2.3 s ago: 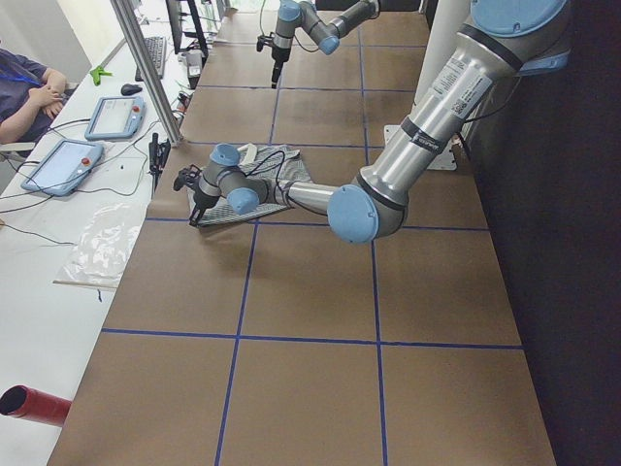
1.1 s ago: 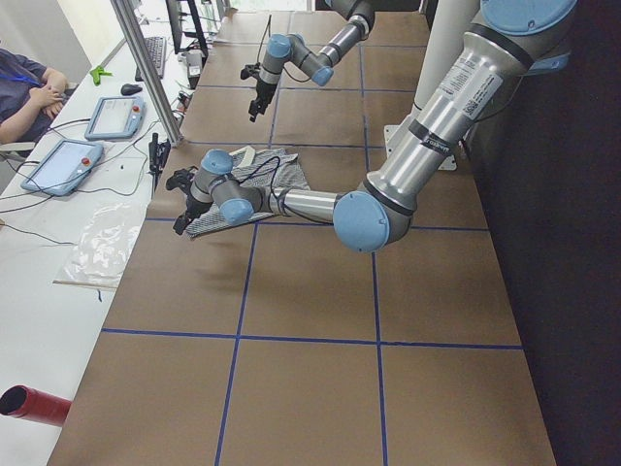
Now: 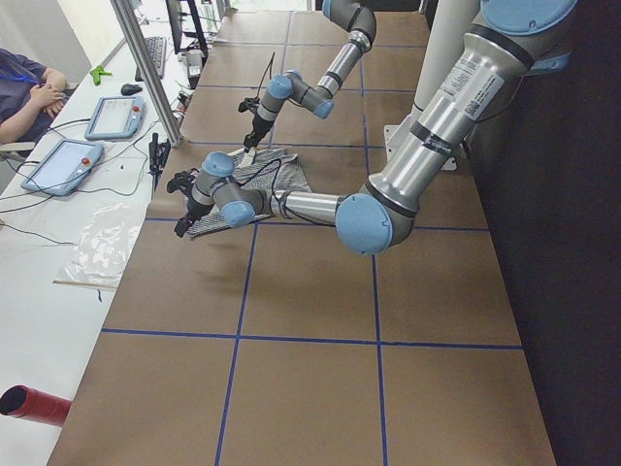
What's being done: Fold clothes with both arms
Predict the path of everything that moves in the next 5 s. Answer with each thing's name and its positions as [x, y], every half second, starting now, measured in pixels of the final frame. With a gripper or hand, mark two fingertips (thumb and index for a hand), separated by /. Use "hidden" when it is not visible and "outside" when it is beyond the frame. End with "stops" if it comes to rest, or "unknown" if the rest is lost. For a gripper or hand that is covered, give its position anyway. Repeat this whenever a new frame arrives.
striped polo shirt: [246, 191] [246, 191] [250, 185] [262, 167] [268, 157] [271, 153] [274, 150] stops
person's right-side hand: [48, 102]/[49, 115] [24, 67]/[21, 70] [6, 39]/[0, 35] [4, 31]/[0, 24] [3, 29]/[0, 22] [4, 34]/[0, 28] [5, 38]/[0, 33] [4, 38]/[0, 33] [4, 36]/[0, 31] [3, 34]/[0, 29] [4, 29]/[0, 22]
robot's left gripper: [181, 235]/[197, 220] [181, 233]/[198, 218] [181, 231]/[198, 216] [182, 228]/[198, 213] [183, 225]/[200, 210] [184, 224]/[201, 209] [187, 225]/[204, 210] [191, 223]/[208, 208] stops
robot's right gripper: [246, 152]/[254, 146] [249, 151]/[251, 149] [252, 144]/[252, 144] [269, 127]/[270, 126] [287, 118]/[288, 117] [290, 116]/[292, 114] [300, 107]/[305, 97] [316, 118]/[316, 105] [328, 131]/[324, 118] [330, 134]/[327, 127] [328, 132]/[328, 131]

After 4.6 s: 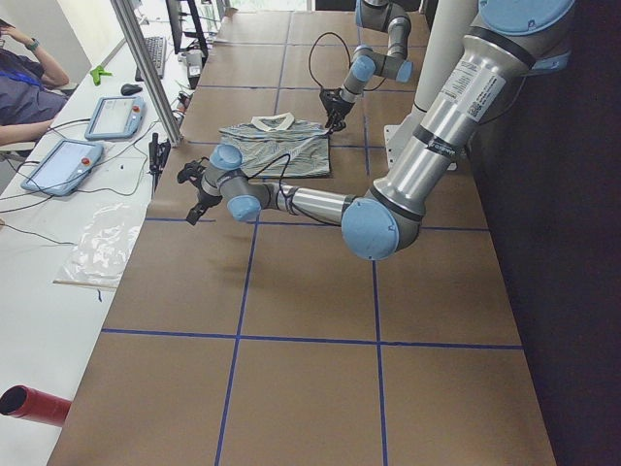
robot's right gripper: [330, 134]/[327, 128] [328, 131]/[328, 131] [321, 127]/[321, 127] [319, 114]/[319, 113] [335, 116]/[335, 116] [336, 119]/[336, 113] [317, 119]/[317, 106] [315, 127]/[315, 117] [315, 127]/[315, 122] [314, 123]/[314, 123] [314, 118]/[314, 117]

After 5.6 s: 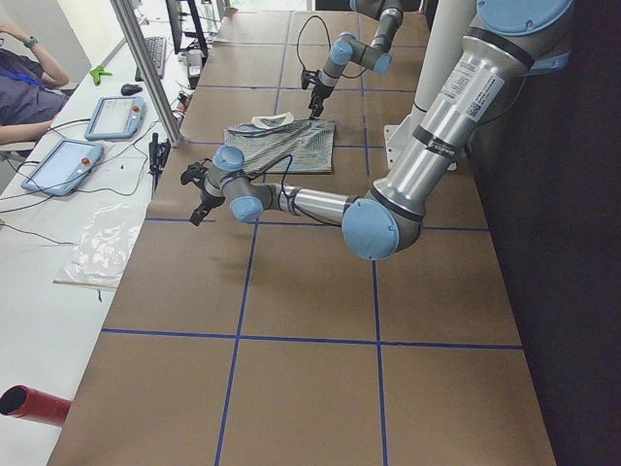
robot's right gripper: [311, 119]/[310, 110] [291, 124]/[291, 111] [276, 130]/[277, 122] [275, 132]/[275, 125] [275, 129]/[275, 129] [268, 125]/[268, 125] [265, 121]/[265, 121] [269, 123]/[269, 117] [264, 121]/[265, 108] [254, 126]/[257, 111] [256, 132]/[259, 116]

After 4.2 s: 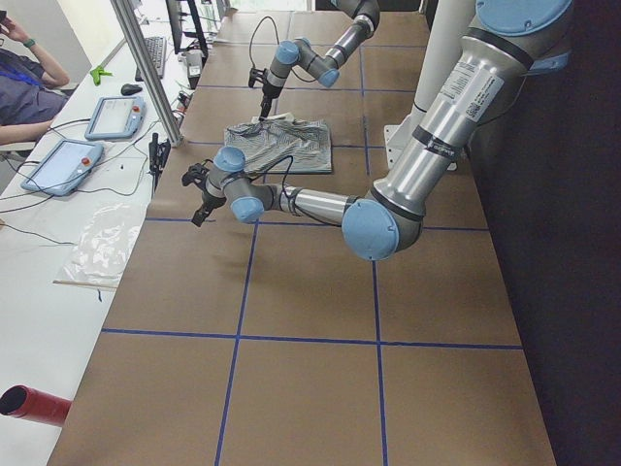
robot's left gripper: [198, 225]/[214, 208] [198, 225]/[214, 208] [200, 224]/[215, 207] [200, 224]/[216, 207] [201, 221]/[216, 204] [214, 212]/[228, 193] [253, 188]/[261, 167] [294, 168]/[296, 146] [319, 162]/[317, 151] [324, 169]/[321, 159] [325, 173]/[322, 163]
robot's right gripper: [261, 121]/[263, 108] [254, 129]/[257, 113] [257, 133]/[259, 117] [256, 132]/[258, 115] [247, 115]/[249, 97] [247, 102]/[250, 86] [275, 99]/[279, 86] [298, 104]/[305, 97] [304, 106]/[312, 103] stops

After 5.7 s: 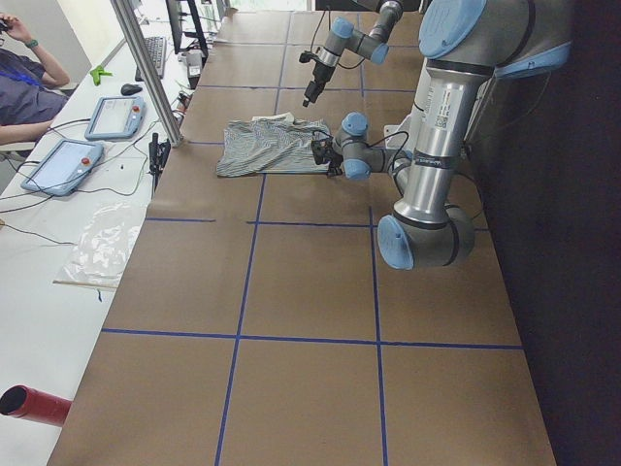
striped polo shirt: [277, 147] [277, 147] [277, 147] [277, 147] [277, 147] [277, 147] [277, 146] [277, 145] [278, 145] [296, 139] [302, 145]
robot's left gripper: [328, 174]/[325, 164] [330, 173]/[327, 163] [330, 169]/[329, 167] [330, 166]/[330, 165] [330, 164]/[330, 164] [330, 164]/[330, 164] [330, 164]/[330, 164] [330, 164]/[330, 163] [334, 155]/[334, 155] [354, 121]/[353, 121] [337, 126]/[337, 125]
robot's right gripper: [305, 106]/[312, 103] [305, 107]/[312, 103] [305, 107]/[312, 104] [312, 116]/[319, 111] [312, 128]/[319, 121] [313, 130]/[320, 122] [314, 130]/[320, 125] [316, 128]/[317, 127] [318, 122]/[318, 121] [330, 97]/[330, 96] [321, 102]/[321, 102]

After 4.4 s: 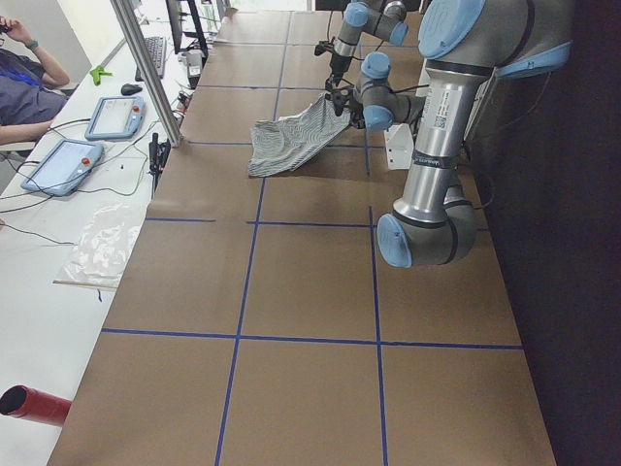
striped polo shirt: [295, 139] [301, 144] [297, 148] [295, 149] [294, 151] stops
robot's left gripper: [351, 124]/[351, 124] [342, 124]/[342, 123] [304, 136]/[304, 135] [279, 149]/[279, 148] [273, 162]/[273, 162] [265, 167]/[268, 158] [258, 172]/[266, 154] stops
robot's right gripper: [328, 99]/[329, 98] [324, 101]/[325, 100] [293, 112]/[294, 112] [276, 125]/[277, 124] [275, 127]/[276, 126] [270, 126]/[275, 120] [273, 127]/[280, 116] [286, 138]/[289, 125] [286, 142]/[289, 128] [267, 137]/[271, 122] [248, 124]/[254, 109]

